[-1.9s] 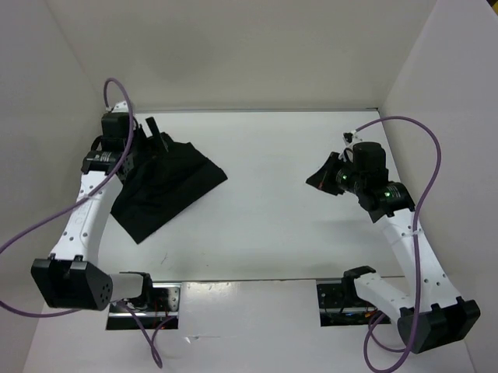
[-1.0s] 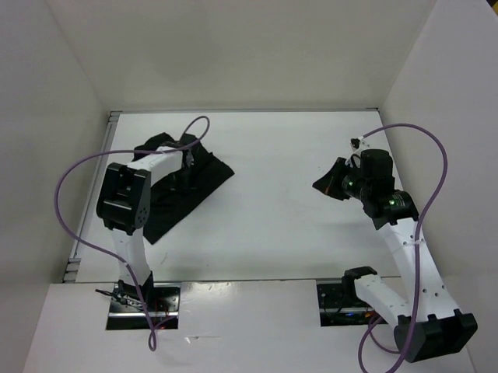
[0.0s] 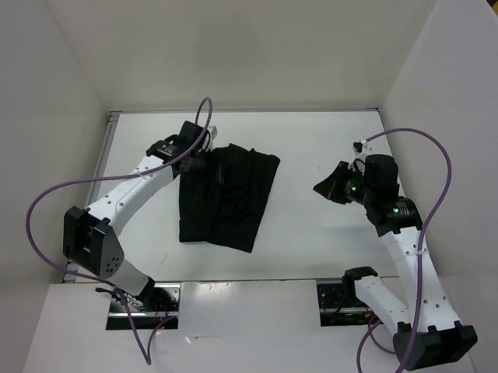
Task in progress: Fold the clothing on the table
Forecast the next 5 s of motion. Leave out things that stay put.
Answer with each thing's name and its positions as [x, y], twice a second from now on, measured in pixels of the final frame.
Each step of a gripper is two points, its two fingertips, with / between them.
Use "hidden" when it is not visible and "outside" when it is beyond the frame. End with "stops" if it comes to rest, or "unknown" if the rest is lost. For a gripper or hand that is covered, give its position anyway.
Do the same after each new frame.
black pleated skirt: [226, 197] [226, 197] [226, 197] [226, 197] [228, 196] [235, 192] [233, 190] [233, 190] [235, 190] [243, 188] [247, 187]
robot's left gripper: [207, 181]/[223, 181] [190, 219]/[207, 218] [197, 221]/[208, 220] [204, 223]/[209, 223] [212, 220]/[212, 220] [226, 187]/[226, 187] [204, 171]/[204, 171] [200, 197]/[222, 192] [215, 197]/[233, 192] [226, 195]/[226, 195] [273, 127]/[273, 127]
robot's right gripper: [315, 186]/[315, 186] [314, 191]/[314, 191] [312, 192]/[312, 192] [310, 193]/[310, 193] [310, 194]/[310, 194] [308, 195]/[308, 195] [306, 196]/[306, 196] stops

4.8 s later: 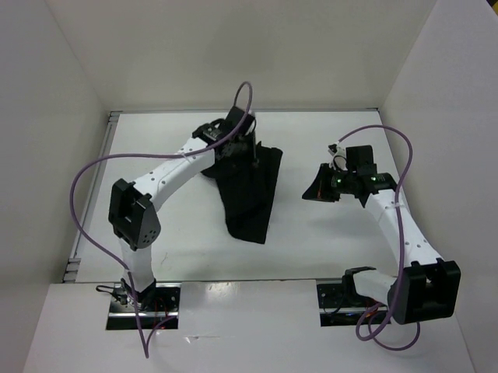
black pleated skirt: [247, 186] [247, 189] [246, 191] [246, 189] [249, 179] [253, 169] [253, 165] [252, 167] [253, 168] [251, 162] [250, 171]
robot's left gripper: [258, 165]/[258, 165] [220, 144]/[220, 144] [203, 224]/[203, 224] [202, 225]/[202, 225] [205, 221]/[205, 221] [215, 178]/[215, 178] [184, 188]/[201, 185] [193, 196]/[204, 194] [201, 203]/[205, 202] [199, 184]/[199, 184] [200, 197]/[200, 197]
robot's right gripper: [303, 196]/[303, 196] [304, 194]/[304, 194] [298, 192]/[303, 194] [296, 210]/[304, 213] [292, 218]/[293, 218] [291, 206]/[291, 206] [294, 206]/[294, 206] [294, 206]/[294, 206] [295, 206]/[295, 206] [305, 195]/[305, 195] [306, 187]/[306, 187]

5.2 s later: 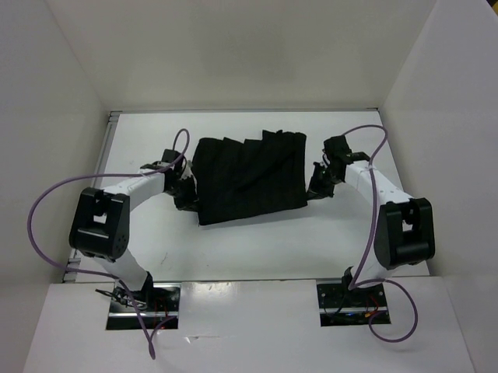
black pleated skirt: [249, 176] [254, 101] [254, 169] [254, 208] [260, 165] [264, 126] [283, 197] [296, 227] stops
robot's left gripper: [202, 210]/[202, 210] [191, 80]/[191, 80] [197, 187]/[197, 187] [187, 188]/[187, 188] [199, 144]/[199, 144] [193, 109]/[193, 109] [199, 232]/[205, 228] [210, 203]/[210, 203] [269, 190]/[269, 190] [251, 181]/[251, 181] [218, 165]/[218, 165]
robot's right gripper: [306, 198]/[306, 198] [327, 86]/[327, 86] [311, 172]/[311, 172] [329, 183]/[329, 183] [319, 144]/[319, 144] [337, 109]/[337, 109] [305, 229]/[308, 231] [317, 222]/[317, 222] [326, 199]/[326, 199] stops

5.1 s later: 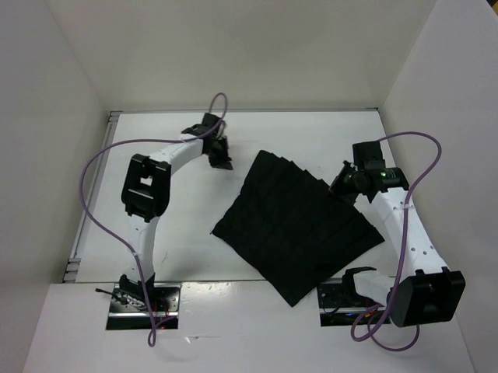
black pleated skirt: [295, 226] [295, 226] [280, 214] [266, 203] [251, 191] [247, 187] [244, 184] stops
robot's left gripper: [232, 168]/[232, 168] [270, 179]/[270, 179] [262, 173]/[262, 173] [227, 158]/[227, 158] [202, 160]/[202, 160] [195, 159]/[195, 159] [182, 159]/[196, 156] [171, 196]/[185, 193] [180, 214]/[192, 211] [188, 223]/[198, 222] [183, 219]/[195, 217]
robot's right gripper: [327, 195]/[327, 195] [329, 195]/[329, 195] [330, 195]/[330, 195] [329, 199]/[329, 199] [315, 189]/[315, 189] [301, 177]/[301, 177] [296, 154]/[302, 157] [289, 198]/[296, 201] [291, 212]/[297, 215] [292, 212]/[299, 215] [289, 216]/[298, 220]

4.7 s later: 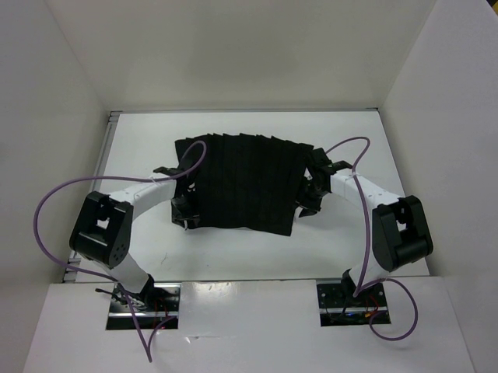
black pleated skirt: [243, 182] [243, 182] [242, 182] [241, 181] [241, 180] [252, 162] [252, 178] [252, 197] [250, 193] [248, 190] [247, 189]
robot's left gripper: [185, 226]/[196, 224] [180, 215]/[193, 213] [178, 220]/[191, 218] [183, 224]/[194, 222] [188, 225]/[192, 224] [199, 207]/[199, 207] [204, 216]/[204, 216] [200, 212]/[200, 212] [202, 190]/[202, 190] [191, 171]/[201, 164] [190, 164]/[200, 157]
robot's right gripper: [291, 212]/[299, 215] [288, 224]/[296, 227] [286, 231]/[286, 231] [287, 228]/[287, 228] [290, 225]/[290, 225] [295, 198]/[295, 198] [302, 216]/[302, 216] [310, 205]/[310, 205] [306, 192]/[306, 192] [306, 165]/[311, 168] [310, 155]/[325, 163]

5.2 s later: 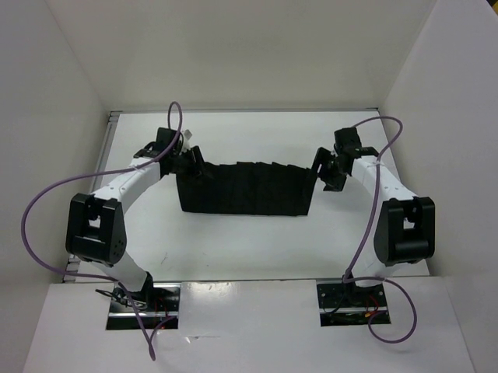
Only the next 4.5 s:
black pleated skirt: [247, 189] [247, 189] [247, 189] [249, 189] [253, 189] [254, 190] [254, 189] [257, 182] [261, 179] [265, 182]
robot's left gripper: [202, 182]/[212, 177] [187, 188]/[203, 182] [173, 201]/[194, 194] [189, 197]/[204, 191] [204, 195]/[204, 195] [203, 193]/[203, 193] [213, 174]/[213, 174] [235, 170]/[235, 170] [238, 173]/[238, 173] [250, 173]/[250, 173]
robot's right gripper: [306, 180]/[323, 188] [298, 191]/[314, 199] [298, 189]/[314, 197] [299, 189]/[315, 197] [277, 191]/[277, 191] [251, 212]/[251, 212] [239, 213]/[239, 213] [224, 197]/[224, 197] [282, 167]/[283, 168] [301, 201]/[302, 201]

